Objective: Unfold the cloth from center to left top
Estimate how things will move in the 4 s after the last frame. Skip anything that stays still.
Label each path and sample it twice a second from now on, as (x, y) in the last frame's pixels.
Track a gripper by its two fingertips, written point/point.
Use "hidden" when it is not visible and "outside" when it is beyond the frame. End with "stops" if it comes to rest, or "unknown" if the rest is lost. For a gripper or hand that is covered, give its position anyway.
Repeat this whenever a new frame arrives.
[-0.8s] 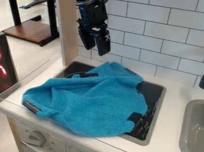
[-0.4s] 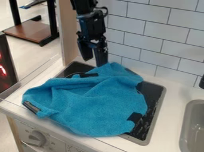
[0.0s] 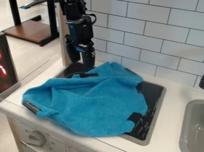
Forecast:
blue cloth: (92, 102) (92, 102) (92, 102) (91, 101) (91, 101) (87, 97) (84, 96) stops
black robot gripper: (75, 62)/(89, 70) (70, 70)/(83, 77) (66, 79)/(77, 84) (67, 78)/(75, 82) (68, 78)/(73, 81) (54, 67)/(58, 69) (42, 66)/(47, 68) (37, 66)/(44, 69) (33, 64)/(45, 69)

